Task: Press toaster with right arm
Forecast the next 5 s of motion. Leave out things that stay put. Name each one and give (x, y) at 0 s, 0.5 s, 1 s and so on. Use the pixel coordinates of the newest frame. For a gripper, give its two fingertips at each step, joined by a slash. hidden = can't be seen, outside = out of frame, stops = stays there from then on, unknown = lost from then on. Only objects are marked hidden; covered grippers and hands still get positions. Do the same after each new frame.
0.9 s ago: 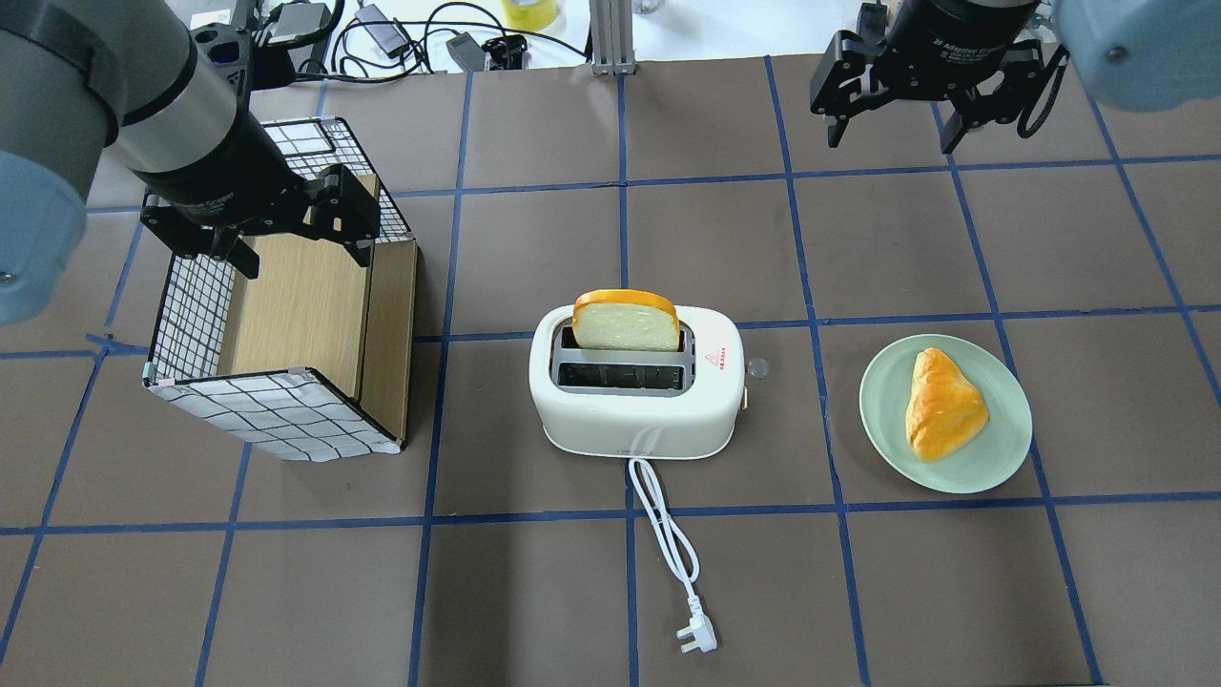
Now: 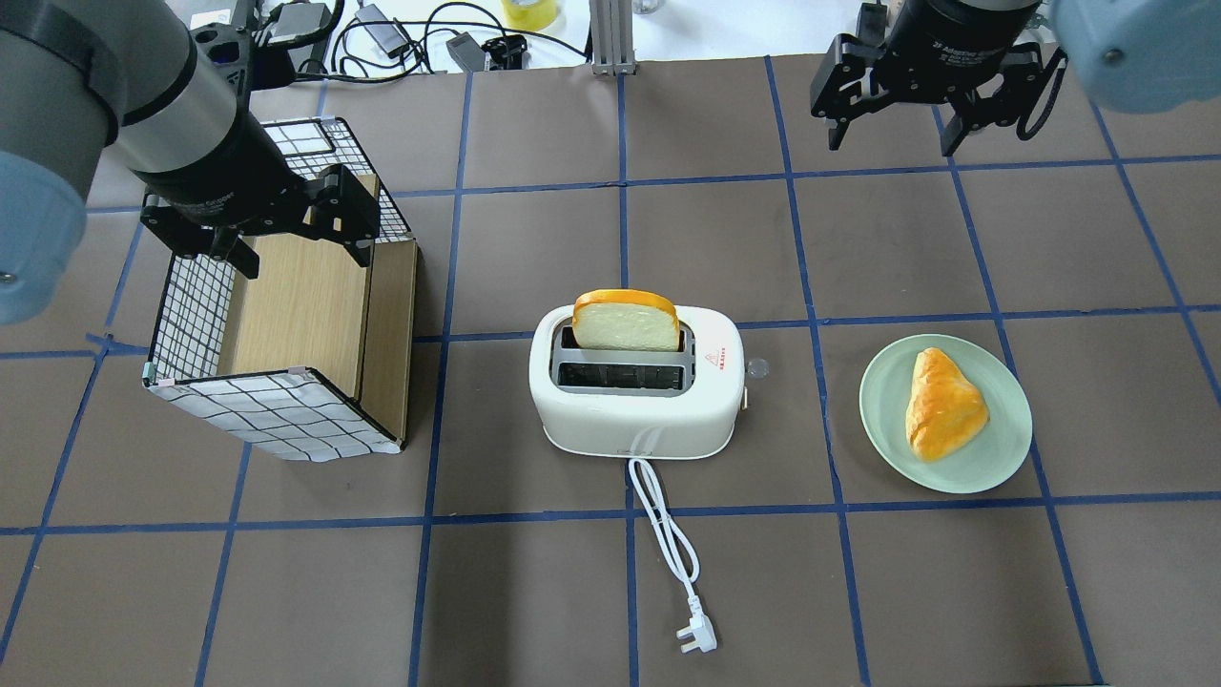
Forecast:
robot's right gripper: (804, 120)/(897, 125) (814, 132)/(887, 135) (822, 170)/(823, 170) (779, 213)/(780, 213) (756, 282)/(757, 282) (747, 308)/(747, 308) (734, 315)/(734, 315) (734, 320)/(735, 320) (734, 328)/(734, 328) (732, 335)/(732, 335) (731, 339)/(732, 339)

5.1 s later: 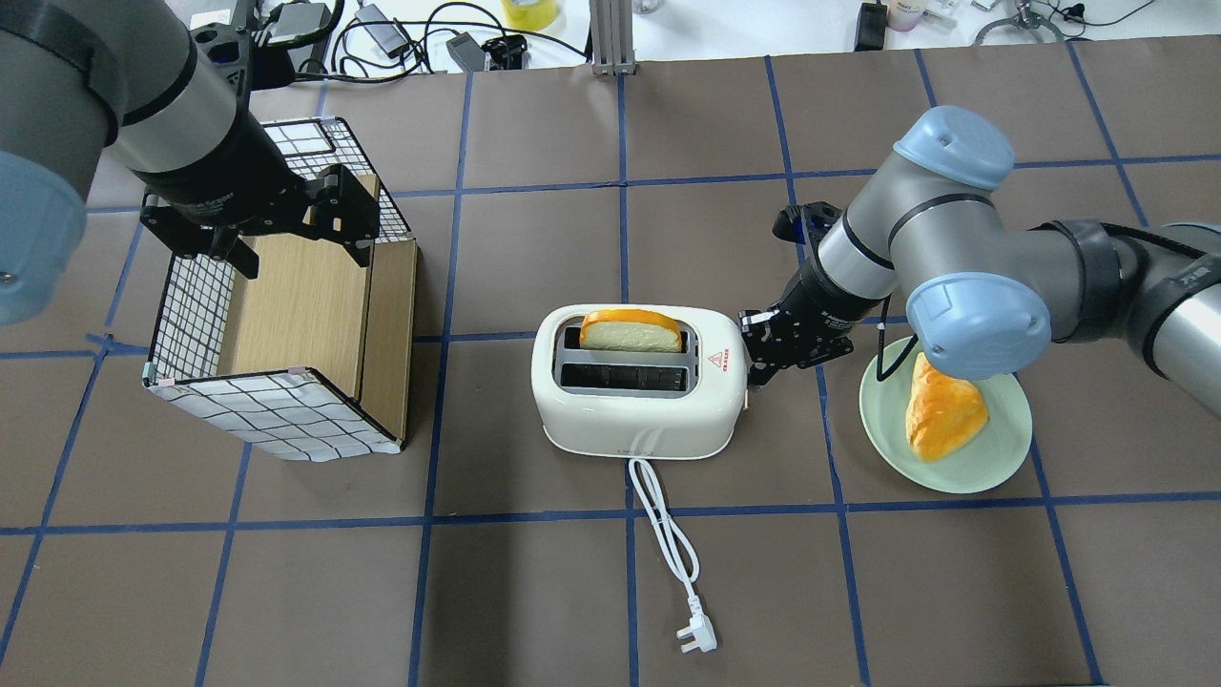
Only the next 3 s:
robot's right gripper: (731, 339)/(732, 339) (736, 331)/(736, 331) (753, 307)/(754, 307) (794, 255)/(794, 255) (851, 171)/(855, 171) (822, 121)/(905, 120) (831, 117)/(925, 112)

